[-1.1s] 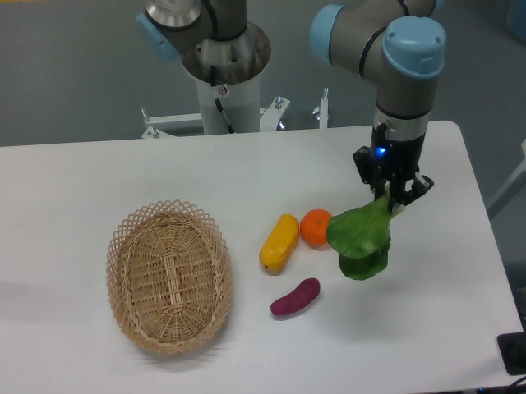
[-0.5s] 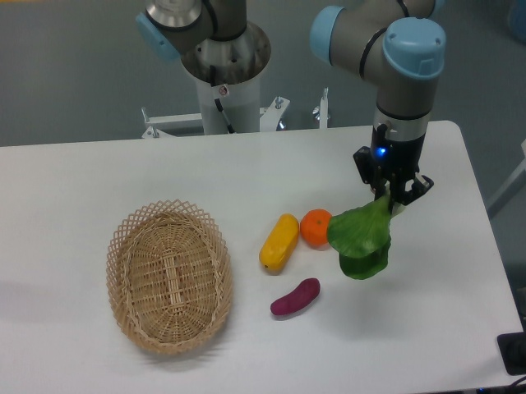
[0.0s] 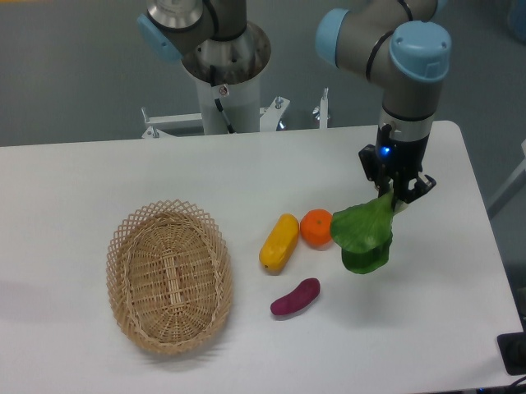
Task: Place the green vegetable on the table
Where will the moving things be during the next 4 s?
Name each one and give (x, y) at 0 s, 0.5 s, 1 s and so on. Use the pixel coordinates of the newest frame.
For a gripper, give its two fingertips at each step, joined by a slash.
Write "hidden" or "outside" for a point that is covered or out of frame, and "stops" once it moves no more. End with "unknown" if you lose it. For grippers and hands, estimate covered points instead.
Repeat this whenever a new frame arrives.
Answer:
green leafy vegetable: (365, 231) (365, 227) (364, 223) (365, 220) (366, 222) stops
gripper: (395, 209)/(381, 201) (411, 201)/(400, 191) (399, 202)/(390, 192) (399, 206)/(384, 188) (417, 209)/(386, 183) (436, 209)/(397, 187) (454, 219)/(410, 196) (463, 219)/(417, 197) (460, 219)/(415, 197)

